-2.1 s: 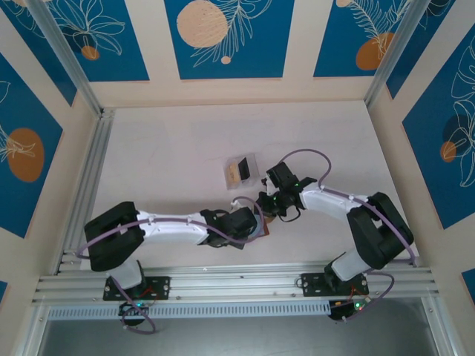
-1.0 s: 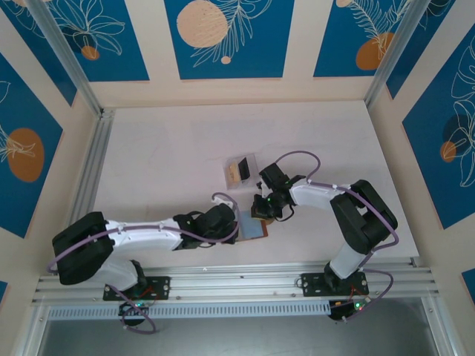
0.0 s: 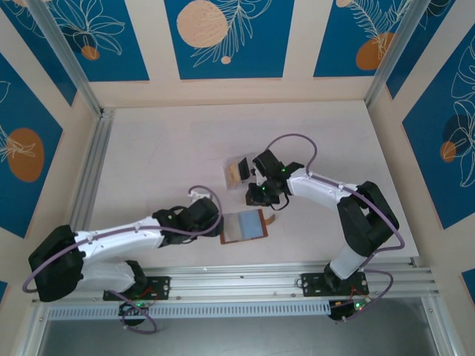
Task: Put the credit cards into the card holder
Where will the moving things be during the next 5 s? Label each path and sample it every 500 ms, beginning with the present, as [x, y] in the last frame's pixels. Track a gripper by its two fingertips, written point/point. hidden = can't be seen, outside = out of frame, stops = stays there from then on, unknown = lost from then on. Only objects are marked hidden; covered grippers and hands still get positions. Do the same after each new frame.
black credit card: [243, 169] [243, 169] [243, 169] [243, 169] [242, 169] [245, 183] [251, 200] [250, 211] [246, 213] [246, 215] [246, 217]
robot's left gripper: [201, 221]/[219, 222] [213, 223]/[226, 227] [216, 224]/[226, 227] [218, 224]/[226, 226] stops
robot's right gripper: [249, 203]/[253, 203] [242, 162]/[252, 162] [245, 167]/[252, 166] [244, 168]/[249, 168] [242, 167]/[245, 166] [244, 168]/[244, 168] [253, 172]/[253, 172] [252, 210]/[253, 210] [247, 212]/[247, 212] [248, 214]/[248, 214] [247, 216]/[248, 217]

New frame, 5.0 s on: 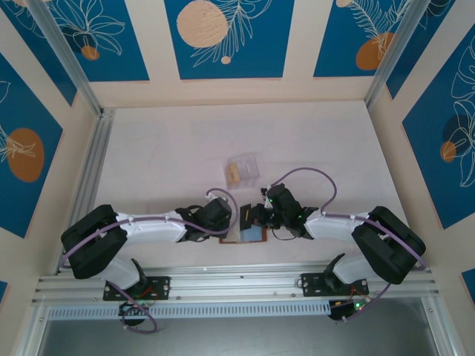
black credit card: [246, 217] [246, 217] [246, 218] [246, 218] [246, 219] [246, 221] [246, 222] [246, 224] [246, 226] [245, 228] [244, 231]
robot's right gripper: [247, 216]/[248, 217] [248, 216]/[248, 216] [248, 215]/[249, 215] [249, 215]/[249, 215] [248, 219]/[248, 219] [249, 222]/[250, 222] [250, 223]/[250, 223] [247, 223]/[248, 223] [248, 227]/[249, 227] [249, 229]/[250, 229] [248, 232]/[248, 232]

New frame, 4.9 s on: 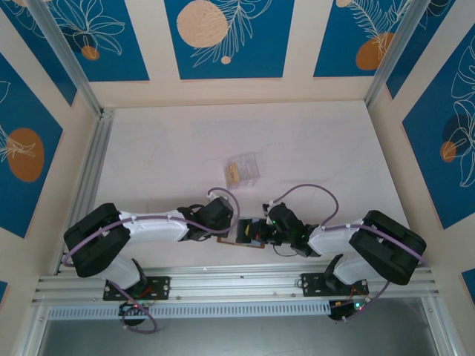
black credit card: [244, 231] [242, 230] [240, 229] [239, 229] [237, 228] [235, 228] [235, 228] [234, 228] [233, 227] stops
robot's left gripper: [221, 224]/[226, 225] [221, 225]/[226, 226] [218, 225]/[225, 226] [218, 226]/[222, 227] [218, 227]/[221, 227] [218, 228]/[221, 228] [218, 228]/[221, 228] [218, 227]/[221, 228] [217, 227]/[221, 228] [214, 230]/[219, 230] [213, 232]/[219, 232]
robot's right gripper: [248, 232]/[248, 232] [247, 231]/[248, 231] [245, 229]/[245, 229] [244, 228]/[245, 228] [239, 228]/[240, 228] [236, 226]/[245, 228] [249, 229]/[250, 230] [245, 230]/[246, 230] [239, 230]/[242, 230] [239, 218]/[244, 217] [242, 214]/[251, 212]

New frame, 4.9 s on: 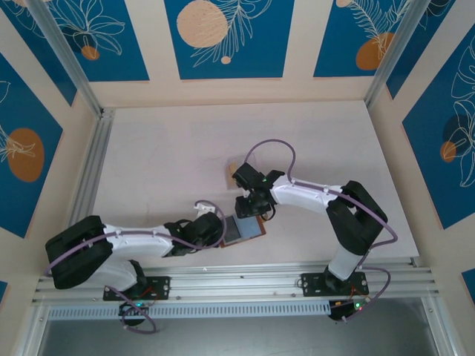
robot's left gripper: [213, 232]/[219, 232] [213, 232]/[219, 232] [214, 231]/[220, 232] [216, 230]/[221, 230] [215, 229]/[222, 230] [200, 234]/[212, 234] [204, 230]/[220, 233] [213, 208]/[222, 209] [229, 179]/[229, 179] [227, 182]/[227, 182] [222, 185]/[222, 185]
robot's right gripper: [242, 214]/[250, 212] [244, 215]/[251, 214] [244, 216]/[244, 215] [231, 219]/[232, 219] [222, 215]/[228, 216] [235, 209]/[237, 209] [233, 221]/[237, 221] [245, 177]/[251, 178] [241, 167]/[248, 168] [231, 169]/[240, 169] [235, 171]/[239, 170]

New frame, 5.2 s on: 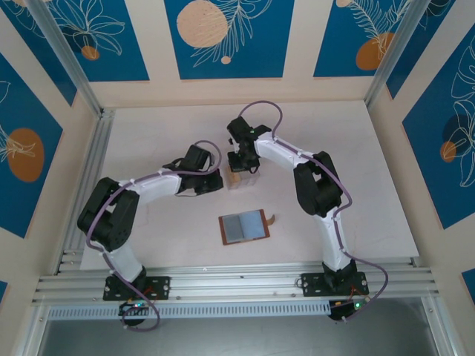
gold credit card: [234, 174] [234, 175] [235, 176] [236, 177] [238, 177] [241, 176] stops
robot's left gripper: [221, 185]/[221, 185] [219, 186]/[220, 186] [219, 186]/[220, 186] [218, 186]/[219, 185] [217, 185]/[219, 184] [216, 183]/[218, 182] [214, 181]/[221, 178] [214, 175]/[221, 171] stops
robot's right gripper: [236, 170]/[238, 170] [235, 170]/[237, 170] [237, 171]/[241, 170] [235, 173]/[242, 170] [232, 176]/[241, 173] [233, 176]/[242, 173] [234, 175]/[245, 174] [233, 175]/[245, 174] [237, 173]/[248, 170] [235, 172]/[253, 166] [236, 174]/[256, 166]

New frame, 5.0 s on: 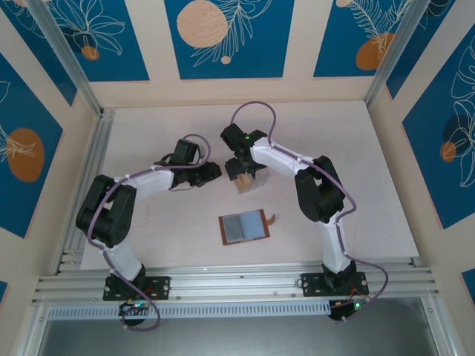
robot's left gripper: [213, 177]/[220, 174] [213, 178]/[220, 175] [213, 178]/[220, 174] [213, 178]/[220, 174] [214, 179]/[220, 175] [214, 179]/[221, 175] [214, 177]/[220, 174] [214, 177]/[220, 174] [214, 177]/[220, 174] [217, 175]/[225, 171] [226, 173]/[235, 170]
robot's right gripper: [236, 174]/[256, 166] [240, 171]/[250, 167] [239, 175]/[250, 171] [240, 174]/[249, 171] [239, 175]/[249, 171] [239, 175]/[248, 172] [242, 175]/[245, 174] [243, 178]/[248, 176] [242, 179]/[247, 177] [243, 179]/[243, 178] [243, 180]/[243, 180]

